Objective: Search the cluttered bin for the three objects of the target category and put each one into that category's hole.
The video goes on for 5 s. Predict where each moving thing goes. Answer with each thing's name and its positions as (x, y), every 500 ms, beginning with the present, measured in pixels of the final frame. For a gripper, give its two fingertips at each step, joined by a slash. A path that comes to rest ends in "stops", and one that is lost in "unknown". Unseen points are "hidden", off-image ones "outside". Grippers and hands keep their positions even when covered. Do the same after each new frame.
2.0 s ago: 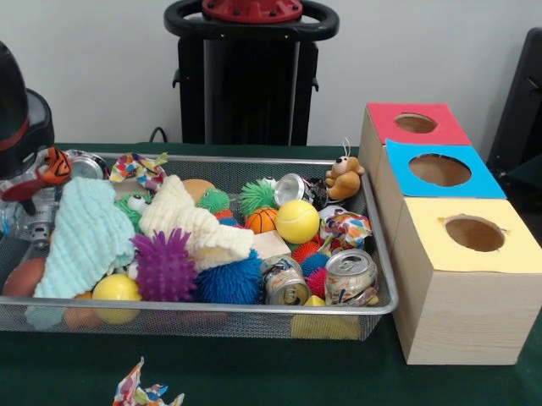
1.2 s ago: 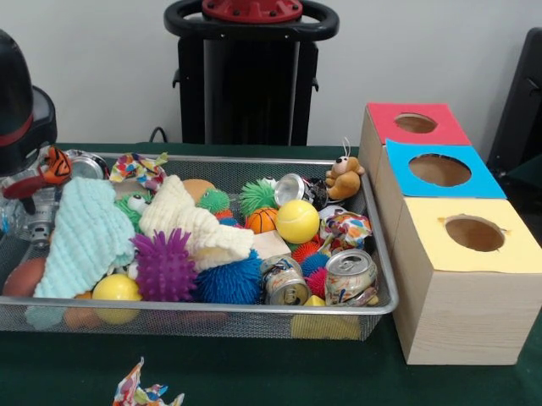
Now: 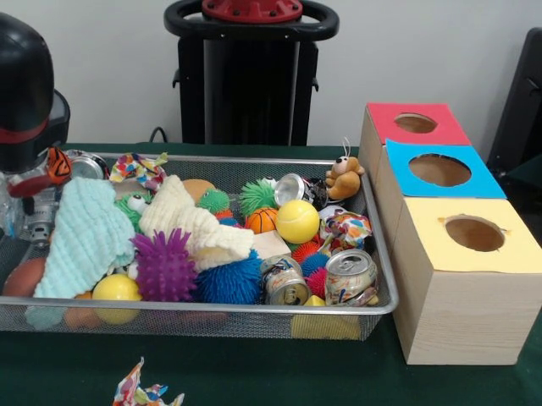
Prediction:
clear crushed plastic bottle: (9, 213) (8, 211) (6, 211) (5, 210) (4, 208) (4, 208) (4, 217) (3, 226) (3, 233) (3, 262) (1, 288)
gripper: (22, 204)/(9, 181) (21, 203)/(8, 181) (14, 206)/(2, 184) (12, 205)/(1, 186) (11, 202)/(3, 189) (9, 202)/(4, 194) (10, 212)/outside (8, 217)/outside (6, 214)/outside outside outside

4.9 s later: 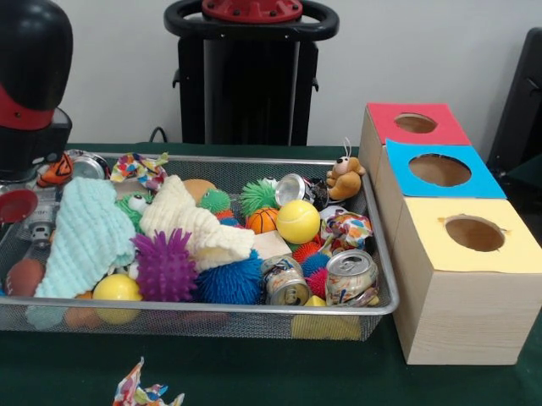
clear crushed plastic bottle: (1, 288) (1, 288) hidden (3, 276) stops
gripper: outside outside outside outside outside outside outside outside outside (27, 265)/(21, 251) (51, 277)/(43, 262)

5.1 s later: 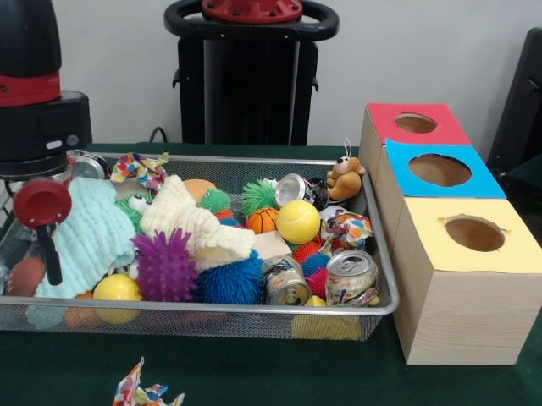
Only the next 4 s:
clear crushed plastic bottle: (3, 276) (3, 276) (3, 276) (2, 280) (2, 281) (1, 285) (1, 287) (2, 281) (3, 279)
gripper: (57, 280)/(49, 265) (67, 285)/(58, 269) (46, 284)/(37, 268) outside outside outside outside outside outside

